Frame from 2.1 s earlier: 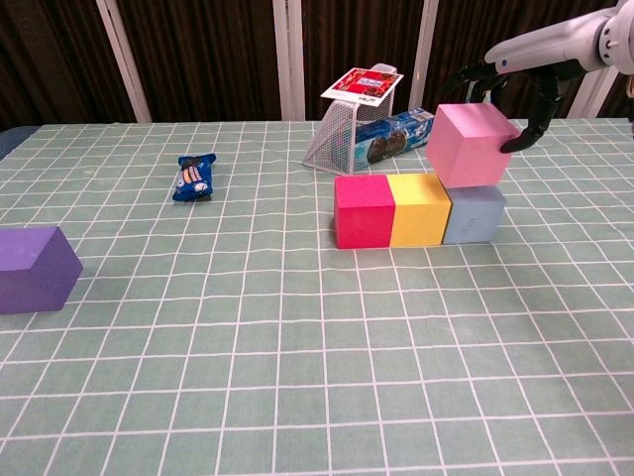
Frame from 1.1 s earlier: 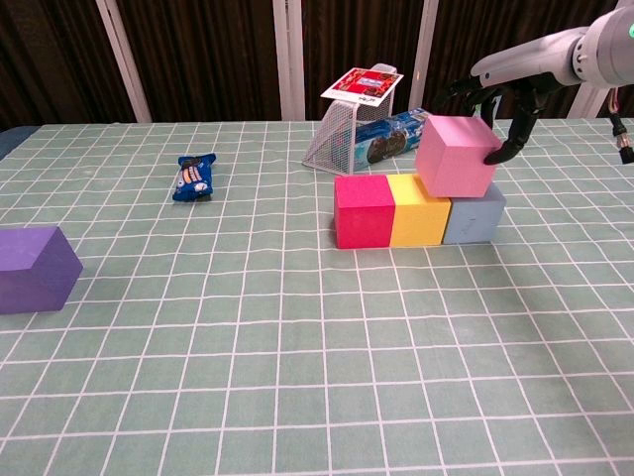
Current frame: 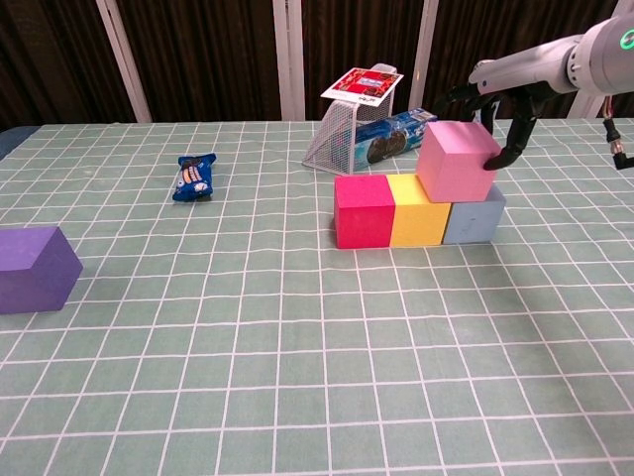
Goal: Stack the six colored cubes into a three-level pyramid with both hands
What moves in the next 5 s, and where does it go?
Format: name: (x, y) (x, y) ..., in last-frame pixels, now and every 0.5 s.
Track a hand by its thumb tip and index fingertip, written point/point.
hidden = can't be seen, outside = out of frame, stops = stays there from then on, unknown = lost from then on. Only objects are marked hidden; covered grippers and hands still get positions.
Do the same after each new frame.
right robot hand: (484, 167)/(435, 112) (484, 168)/(435, 113) (484, 170)/(435, 114) (489, 172)/(439, 114) (500, 169)/(451, 109) (540, 157)/(492, 95) (598, 164)/(555, 98) (632, 193)/(591, 125) outside outside outside

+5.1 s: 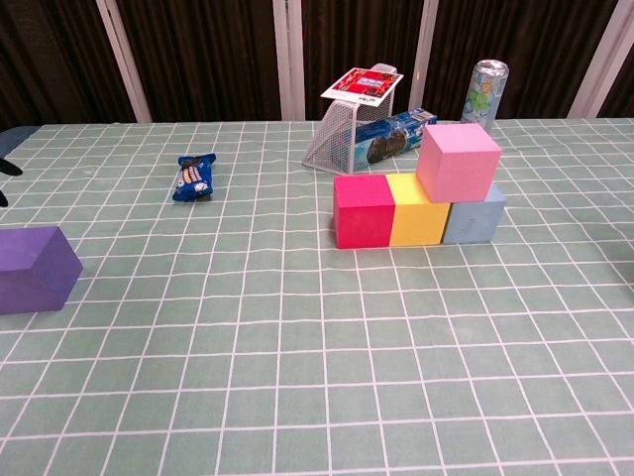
purple cube: (29, 270) (31, 268) (54, 241) (145, 152) (266, 127) (330, 131) (362, 143) (389, 154) (405, 159) stops
left robot hand: (0, 270)/(21, 173) (10, 284)/(46, 190) (43, 251)/(73, 161) (139, 158)/(164, 67) (267, 129)/(281, 45) (334, 133)/(340, 52) (367, 146)/(367, 68) (395, 156)/(390, 79) (413, 160)/(406, 84) stops

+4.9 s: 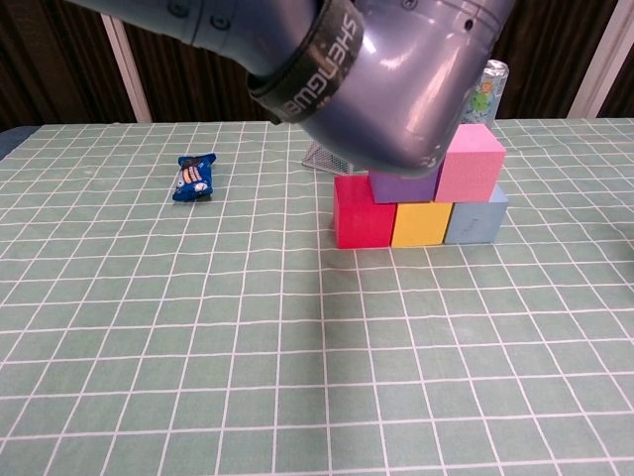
left robot hand: (412, 164)/(406, 89) (415, 164)/(409, 89) (418, 166)/(412, 92) (417, 168)/(411, 93) (416, 168)/(410, 93) (414, 169)/(408, 92) (405, 169)/(399, 88) (355, 159)/(353, 74) (276, 128)/(274, 45) (217, 89)/(207, 14) (123, 96)/(121, 12)

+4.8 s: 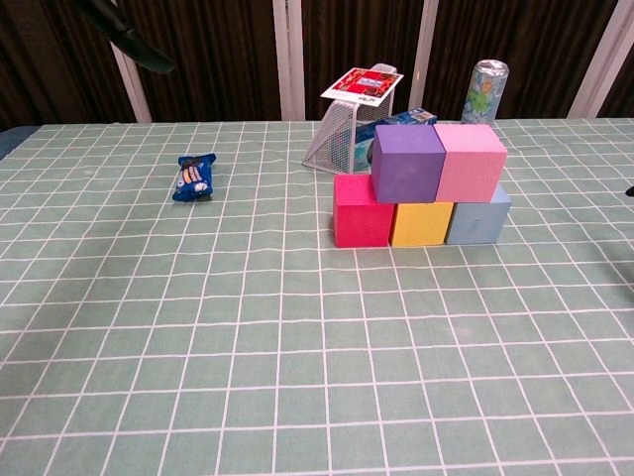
left robot hand: (171, 68)/(163, 0) (51, 138)/(56, 30) outside outside outside outside outside outside outside outside outside
right robot hand: (632, 268)/(626, 192) (632, 280)/(610, 204) (592, 252)/(571, 179) (576, 233)/(563, 164) (574, 250)/(564, 184) (563, 266)/(551, 201) (544, 276)/(531, 210) (532, 276)/(519, 212) (522, 279)/(510, 215) (515, 283)/(505, 219) (507, 284)/(500, 219)

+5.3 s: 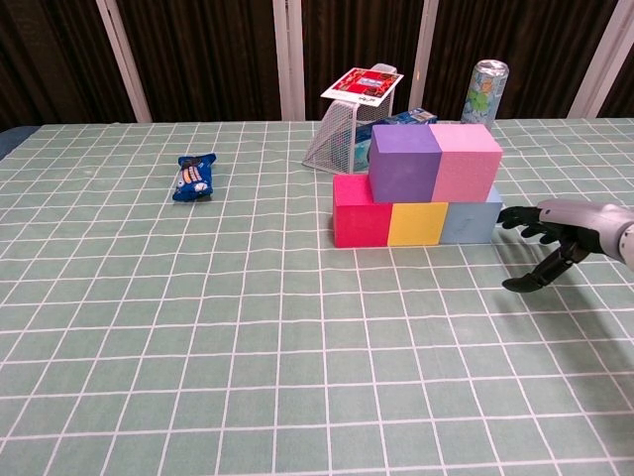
right robot hand: (503, 284)/(496, 219) (510, 277)/(500, 211) (537, 247)/(522, 176) (565, 215)/(547, 140) outside outside outside outside outside outside (618, 61)/(597, 2)

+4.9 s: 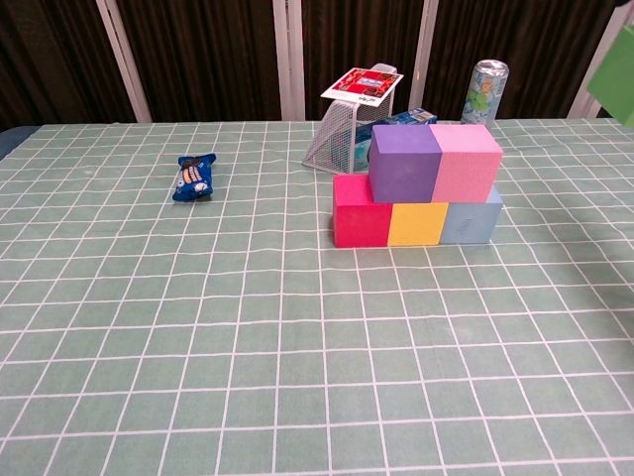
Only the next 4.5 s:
green cube: (630, 77) (554, 39) (460, 65) (456, 84) (457, 99) (451, 103) (453, 107) stops
right robot hand: (632, 67)/(614, 3) (556, 33)/(530, 0) (459, 59)/(436, 2) (454, 79)/(430, 24) (453, 94)/(431, 39) (447, 99)/(427, 46) (448, 103)/(428, 50) (447, 106)/(427, 53) (445, 107)/(423, 54) (445, 103)/(420, 45)

